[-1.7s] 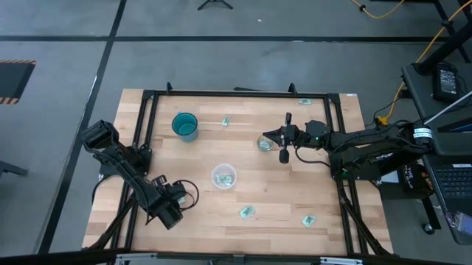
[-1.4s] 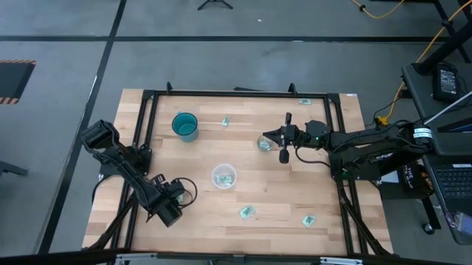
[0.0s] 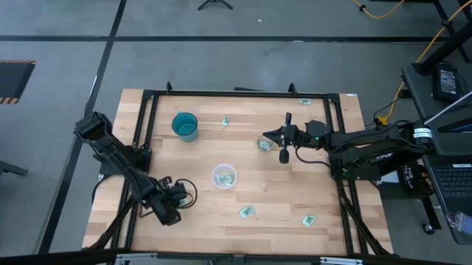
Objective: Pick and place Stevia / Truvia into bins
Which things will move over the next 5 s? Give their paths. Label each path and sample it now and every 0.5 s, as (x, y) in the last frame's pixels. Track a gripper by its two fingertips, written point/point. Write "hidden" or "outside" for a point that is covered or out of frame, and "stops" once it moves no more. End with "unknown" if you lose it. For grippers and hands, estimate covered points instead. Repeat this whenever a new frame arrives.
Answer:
green sweetener packet: (181, 200) (186, 195) (198, 183) (214, 171) (223, 172) (227, 177) stops
robot's left gripper: (180, 203)/(180, 204) (186, 197)/(186, 197) (194, 183)/(194, 183) (209, 172)/(209, 172) (219, 173)/(219, 173) (222, 174)/(222, 174) (223, 175)/(223, 176) (223, 172)/(222, 176) (218, 163)/(218, 163) (217, 162)/(217, 162) (216, 144)/(216, 144)
robot's right gripper: (263, 135)/(263, 134) (263, 135)/(263, 134) (263, 135)/(263, 134) (262, 135)/(263, 135) (262, 136)/(263, 135) (262, 138)/(263, 137) (263, 138)/(263, 137) (263, 139)/(263, 138) (263, 140)/(263, 139) (266, 147)/(266, 147) (273, 126)/(274, 125)

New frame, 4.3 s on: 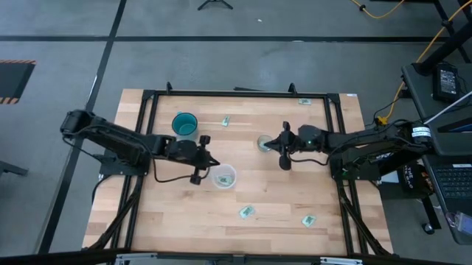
robot's left gripper: (220, 164)/(220, 164) (216, 153)/(216, 153) (217, 136)/(217, 136) (217, 136)/(217, 136) (215, 126)/(215, 127) (216, 122)/(216, 122) stops
robot's right gripper: (264, 146)/(264, 145) (271, 131)/(271, 130) (280, 117)/(280, 117) (294, 105)/(294, 104) (298, 105)/(301, 104) (302, 103)/(308, 102) (298, 99)/(305, 97) (298, 102)/(304, 100) (297, 101)/(303, 100) (297, 104)/(303, 103) (300, 103)/(300, 103)

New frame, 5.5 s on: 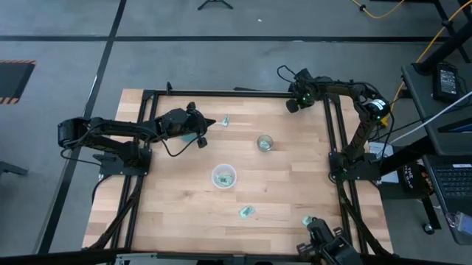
green sweetener packet: hidden hidden (280, 107) (273, 121) (267, 141) (265, 144) stops
robot's right gripper: (301, 107)/(301, 107) (291, 109)/(291, 109) (279, 111)/(279, 111) (271, 129)/(271, 129) (268, 151)/(268, 151) (264, 153)/(264, 153) (263, 151)/(263, 151) (263, 149)/(263, 149) stops

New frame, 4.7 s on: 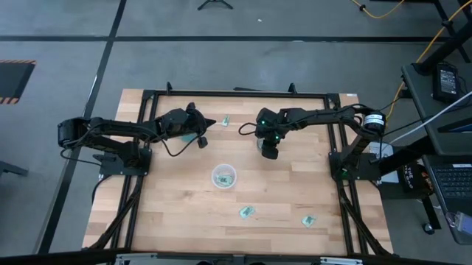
robot's left gripper: (216, 122)/(216, 122) (216, 122)/(216, 122) (216, 122)/(216, 122) (216, 122)/(216, 122) (216, 121)/(216, 121) (214, 118)/(216, 121) (212, 119)/(215, 124) (220, 117)/(224, 122) (226, 116)/(230, 120) (223, 110)/(227, 114) (223, 113)/(227, 117)
robot's right gripper: (263, 149)/(263, 148) (263, 149)/(264, 145) (264, 148)/(265, 144) (265, 136)/(265, 132) (265, 129)/(265, 128) (268, 137)/(268, 137) stops

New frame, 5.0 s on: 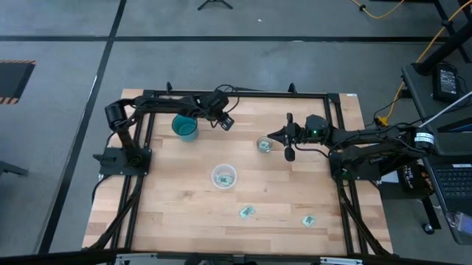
green sweetener packet: hidden hidden hidden hidden hidden hidden (215, 156) (221, 172) hidden hidden hidden
robot's left gripper: (223, 113)/(227, 117) (223, 118)/(227, 122) (224, 120)/(228, 124) (227, 126)/(227, 126) (226, 123)/(226, 123) (221, 134)/(221, 134) (219, 156)/(219, 156) (222, 176)/(222, 177) (228, 179)/(228, 179) (228, 178)/(228, 178) (228, 173)/(227, 176)
robot's right gripper: (268, 136)/(268, 136) (268, 136)/(268, 136) (268, 136)/(268, 136) (268, 136)/(268, 136) (268, 136)/(268, 136) (268, 136)/(268, 136) (267, 138)/(267, 138) (267, 145)/(267, 145) (267, 151)/(267, 151) (267, 157)/(267, 157) (268, 158)/(268, 157)

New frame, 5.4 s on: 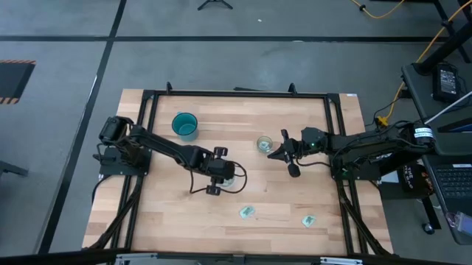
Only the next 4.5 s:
robot's left gripper: (227, 171)/(226, 176) (216, 166)/(216, 166) (213, 161)/(213, 161) stops
robot's right gripper: (268, 158)/(268, 158) (268, 158)/(268, 158) (268, 157)/(268, 157) (270, 171)/(270, 171) (284, 185)/(283, 184) (300, 202)/(299, 202) (314, 207)/(314, 207) (317, 218)/(317, 218) (317, 220)/(317, 217) (316, 219)/(317, 211)

